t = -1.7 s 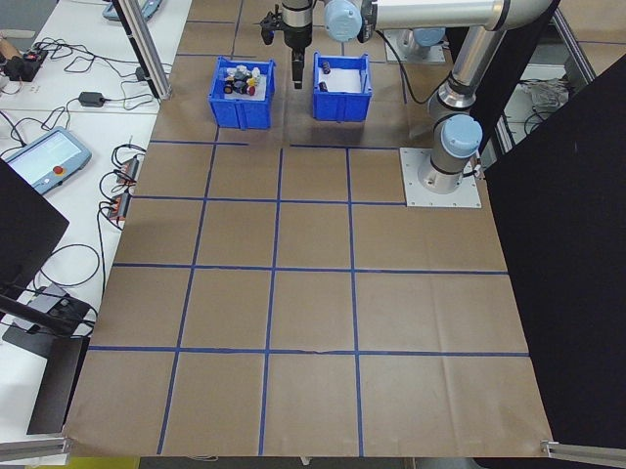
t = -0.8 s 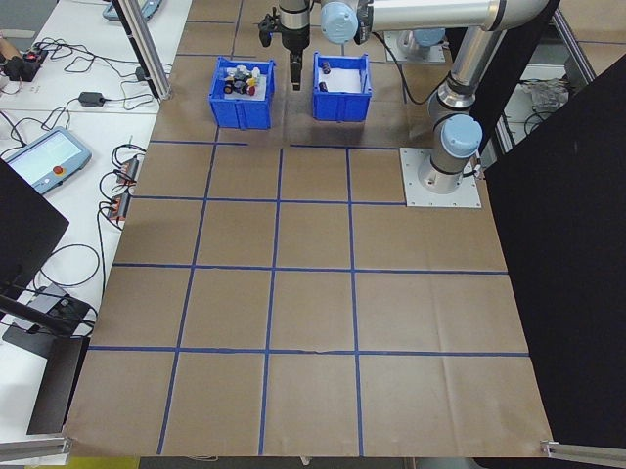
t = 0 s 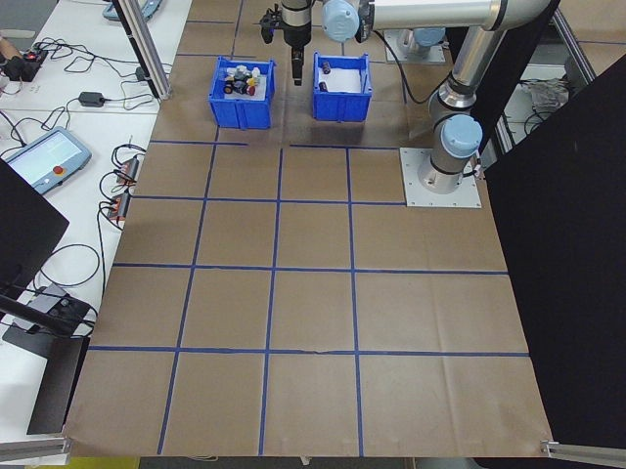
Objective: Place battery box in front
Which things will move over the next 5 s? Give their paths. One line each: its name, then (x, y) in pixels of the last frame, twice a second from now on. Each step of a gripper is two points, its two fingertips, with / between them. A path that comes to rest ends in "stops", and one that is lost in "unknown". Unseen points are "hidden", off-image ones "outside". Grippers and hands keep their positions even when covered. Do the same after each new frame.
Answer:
blue bin with batteries: (341, 88) (341, 88) (341, 88) (341, 88) (341, 88) (341, 88) (341, 88) (340, 87) (336, 86) (330, 88) (319, 95)
blue bin with colorful buttons: (242, 93) (242, 93) (242, 93) (242, 93) (242, 93) (242, 93) (242, 93) (242, 93) (242, 93) (240, 90) (236, 76)
right gripper: (297, 85)/(297, 75) (319, 83)/(311, 73) (340, 81)/(325, 70) (355, 80)/(335, 69) (362, 78)/(340, 71) (370, 77)/(346, 72) (375, 79)/(350, 76) (373, 82)/(351, 80) (366, 79)/(356, 78) (359, 81)/(355, 80) (350, 88)/(345, 87)
left gripper: outside outside outside outside outside outside (257, 75)/(284, 76) (257, 86)/(282, 87) (262, 88)/(276, 88) (264, 85)/(271, 85) (261, 68)/(266, 68)

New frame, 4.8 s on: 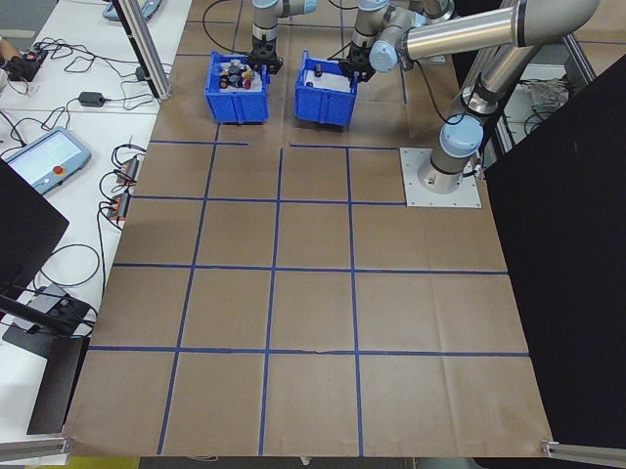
blue bin with batteries: (326, 91) (310, 100) (294, 109) (270, 109) (240, 101) (239, 92) (238, 83) (240, 84) stops
blue bin with colorful buttons: (238, 88) (234, 61) (230, 33) (242, 14) (270, 6) (284, 4) (297, 3) hidden hidden hidden (325, 41)
right gripper: (356, 83)/(351, 82) (342, 94)/(337, 93) (328, 105)/(323, 104) (304, 109)/(299, 107) (271, 103)/(266, 101) (268, 91)/(263, 89) (266, 80)/(260, 79) (275, 78)/(261, 75) (284, 75)/(261, 71) (285, 76)/(265, 69) (280, 79)/(272, 69)
left gripper: (263, 81)/(268, 81) (259, 52)/(264, 52) (255, 24)/(260, 24) (253, 9)/(258, 9) outside outside outside outside outside outside (345, 35)/(350, 35)

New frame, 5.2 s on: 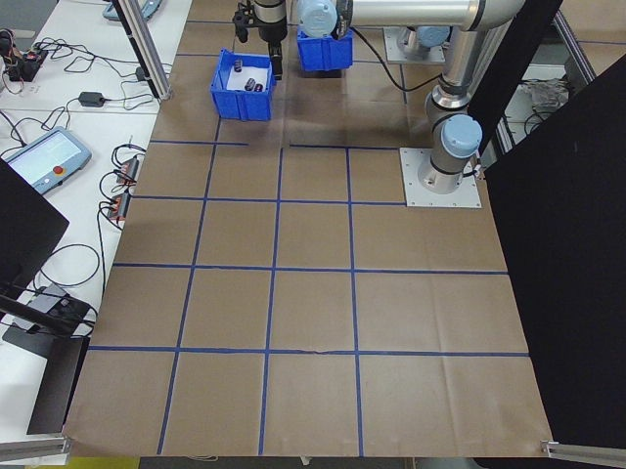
blue bin with colorful buttons: (325, 41) (326, 52) (328, 63) (329, 73) (330, 78) stops
right gripper: (278, 80)/(275, 69) (282, 82)/(281, 72) (286, 85)/(286, 74) (291, 86)/(292, 76) (294, 87)/(296, 76) stops
left gripper: (345, 35)/(350, 35) (348, 45)/(352, 45) (350, 55)/(355, 55) (352, 64)/(357, 64) (352, 66)/(359, 66) (349, 59)/(363, 59) (346, 52)/(367, 52) (344, 47)/(370, 47) outside outside outside

